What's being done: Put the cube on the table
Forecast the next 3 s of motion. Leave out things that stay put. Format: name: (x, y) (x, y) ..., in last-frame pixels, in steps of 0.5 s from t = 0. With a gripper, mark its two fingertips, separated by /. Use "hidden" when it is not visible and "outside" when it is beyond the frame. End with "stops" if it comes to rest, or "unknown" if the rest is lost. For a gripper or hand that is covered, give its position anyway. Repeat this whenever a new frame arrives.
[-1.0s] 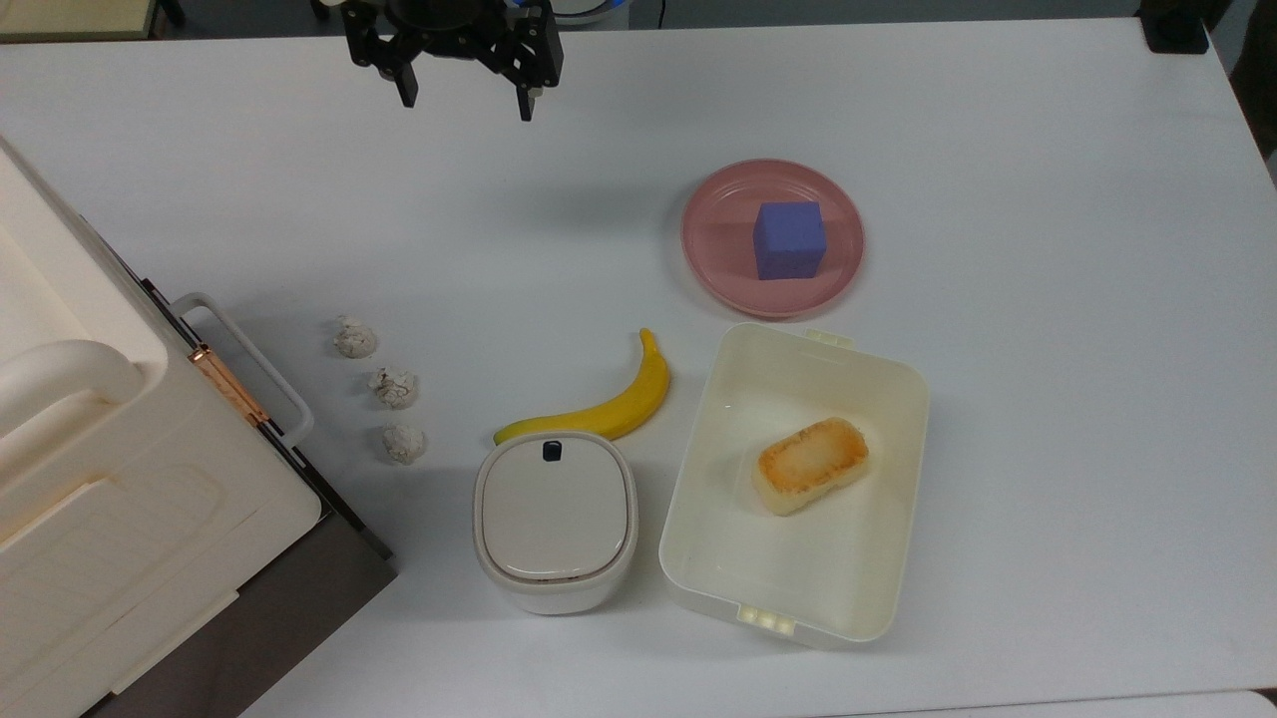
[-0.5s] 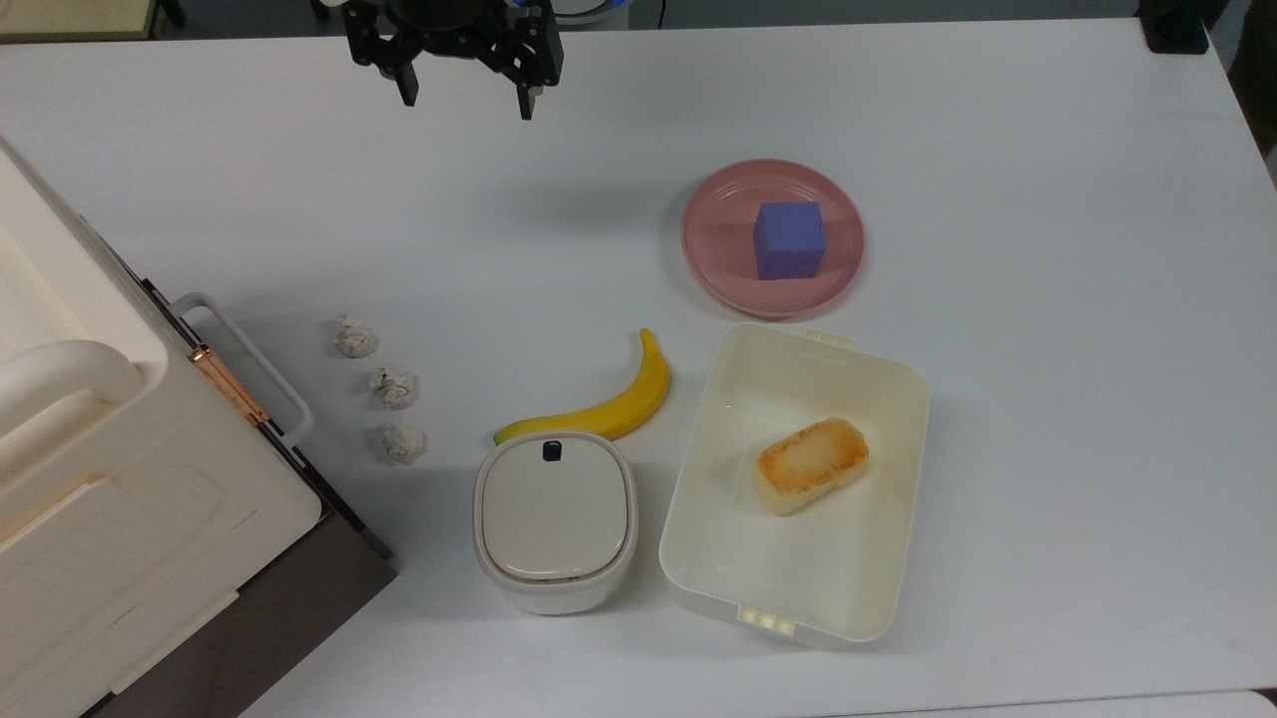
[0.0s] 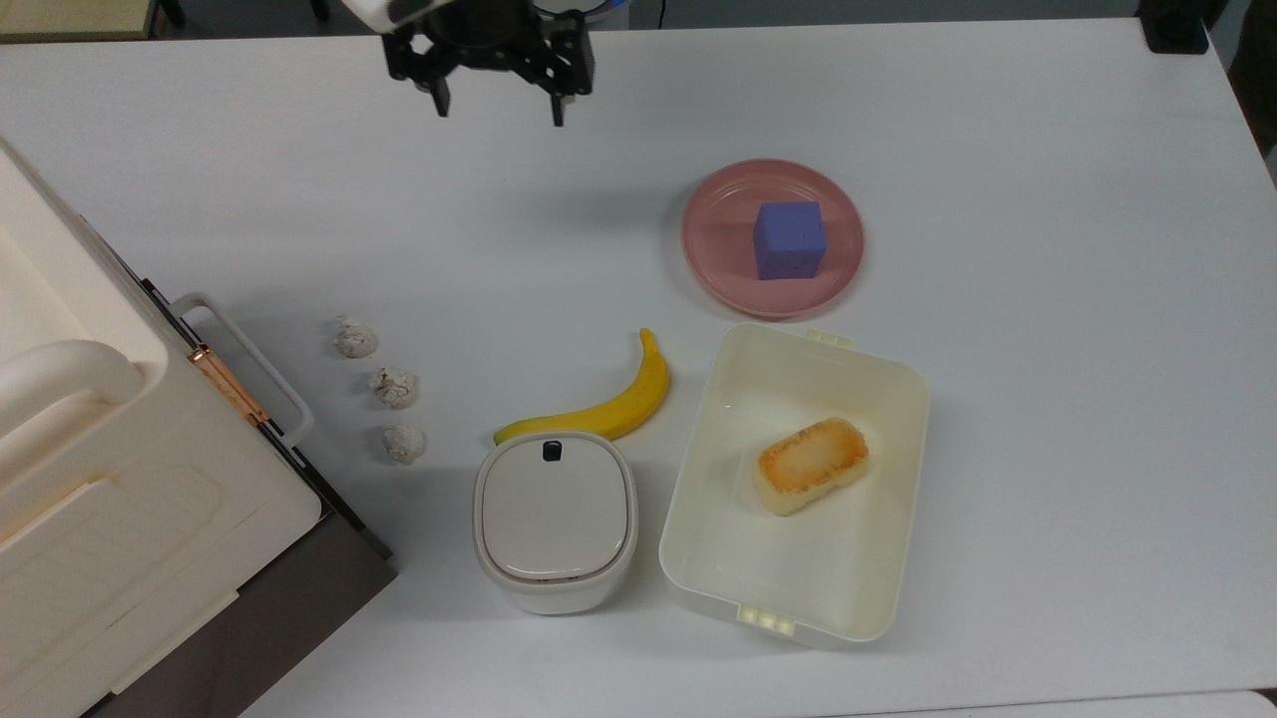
purple cube: (790, 241) (790, 241) (790, 241) (790, 241) (734, 229) (605, 251) (532, 274)
robot gripper: (443, 116)/(559, 126) (574, 162)/(681, 155) (708, 211)/(801, 200) (748, 242)/(831, 236) (701, 240)/(774, 230) (572, 259)/(640, 250) (496, 275)/(582, 274)

